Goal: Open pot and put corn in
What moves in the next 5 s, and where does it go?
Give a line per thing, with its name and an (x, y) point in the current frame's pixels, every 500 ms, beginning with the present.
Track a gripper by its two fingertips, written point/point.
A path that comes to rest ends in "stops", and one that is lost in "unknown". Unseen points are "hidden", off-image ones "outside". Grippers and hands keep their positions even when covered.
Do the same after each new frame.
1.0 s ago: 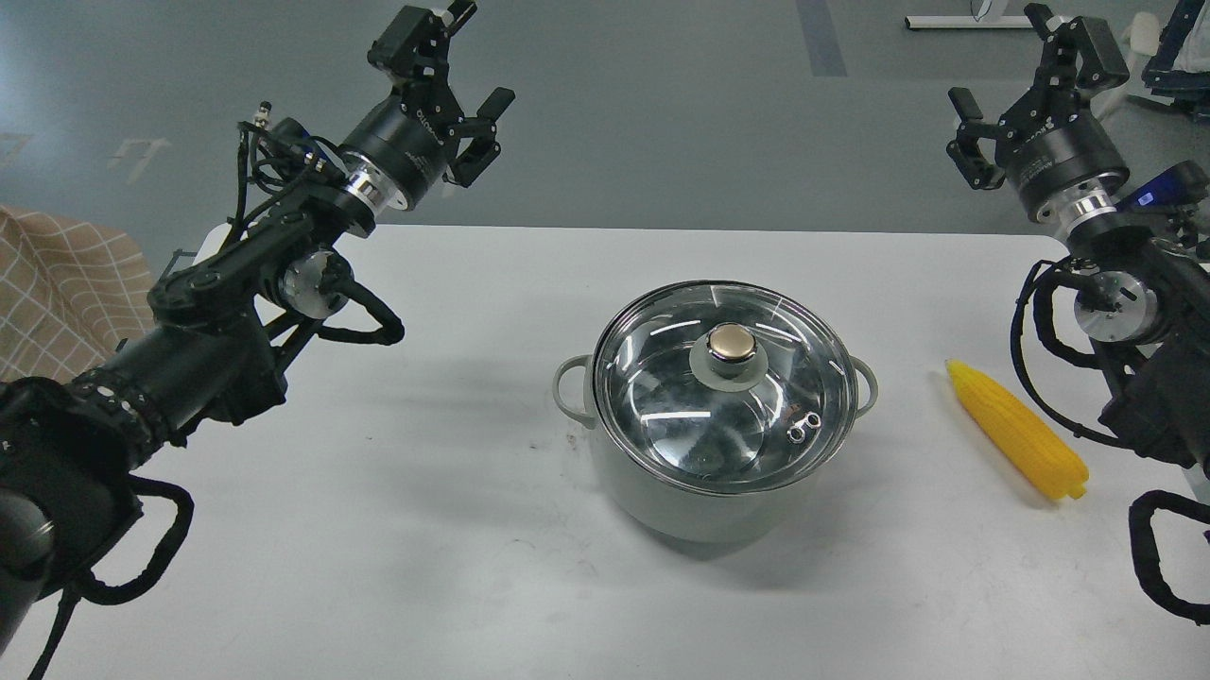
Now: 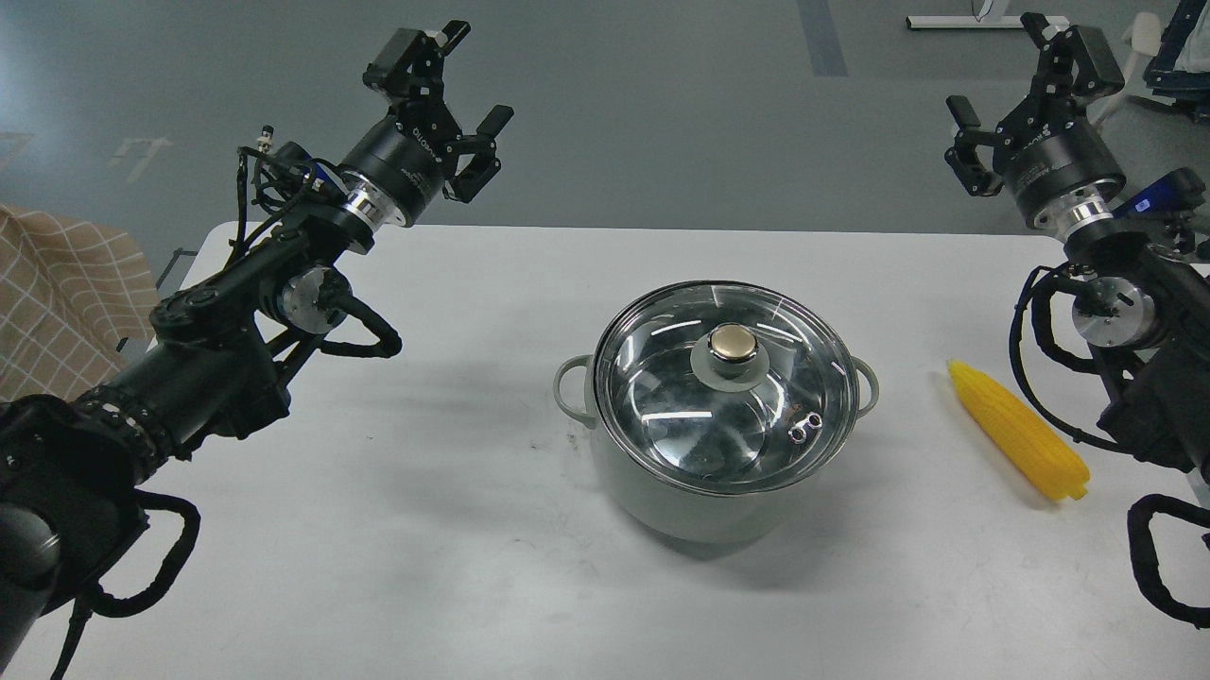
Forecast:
glass pot lid with gold knob: (722, 385) (722, 385) (722, 385) (722, 385) (722, 385) (722, 385) (692, 262) (397, 212) (289, 342) (289, 408) (291, 423)
robot's left gripper: (457, 26)/(502, 104) (464, 26)/(510, 103) outside/(533, 38) (801, 235)/(752, 178) (767, 361)/(734, 287) (754, 348)/(750, 338) (751, 260)/(751, 260) (405, 143)/(405, 143) (285, 309)/(285, 309) (285, 370)/(285, 370) (300, 393)/(285, 383)
robot's right gripper: (1033, 18)/(958, 93) (1041, 17)/(966, 93) (1049, 1)/(973, 78) (1105, 7)/(1025, 85) (1105, 9)/(1025, 87) (1105, 9)/(1025, 87) (1104, 9)/(1023, 86) (1105, 8)/(1024, 86) (1103, 19)/(1024, 95) stops

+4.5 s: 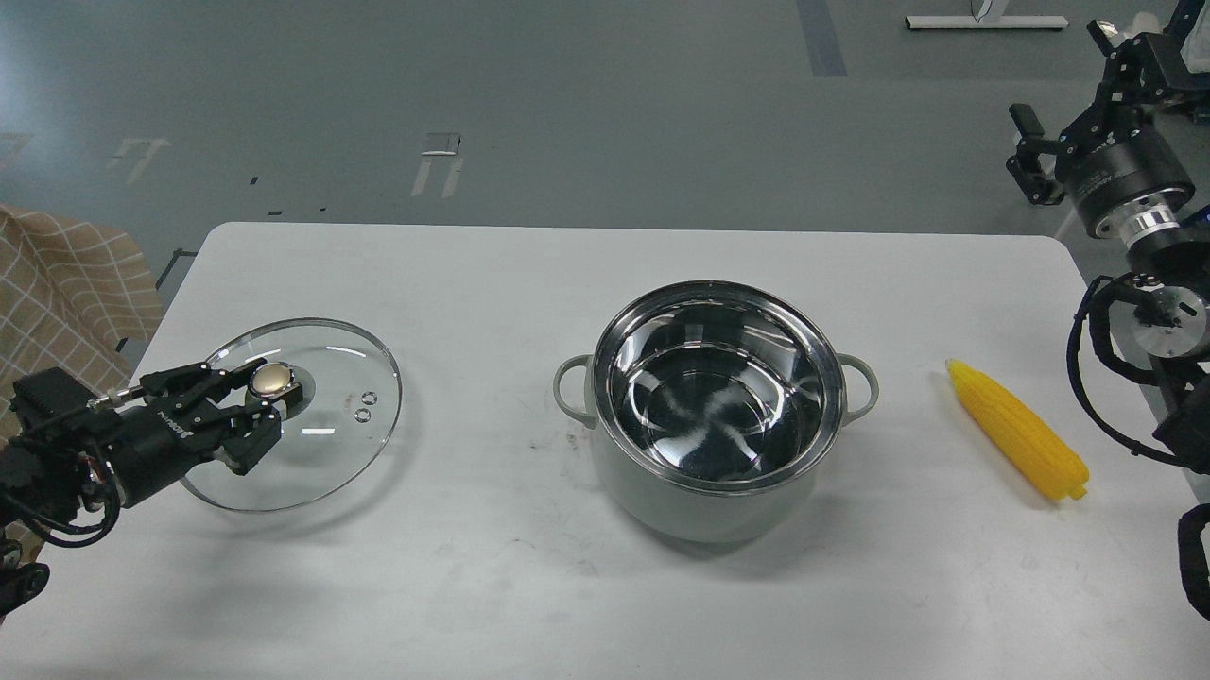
glass pot lid with gold knob: (289, 414) (292, 424) (294, 435) stops
yellow corn cob: (1019, 431) (1019, 431) (1019, 431) (1019, 431) (1019, 431) (1019, 431) (1019, 431) (1019, 431) (1017, 432) (1008, 406) (980, 241)
robot's left gripper: (287, 373)/(287, 373) (300, 395)/(284, 385) (311, 417)/(258, 385) (278, 114)/(234, 128) outside outside outside outside stops
robot's right gripper: (1101, 25)/(1022, 101) (1102, 26)/(1023, 102) (1100, 27)/(1022, 103) (1113, 11)/(1051, 95) (1125, 24)/(1126, 101) (1036, 204)/(1093, 224) (991, 325)/(1056, 319) (1028, 396)/(1097, 374) (974, 426)/(1030, 405) (989, 434)/(989, 434) (936, 243)/(936, 243)

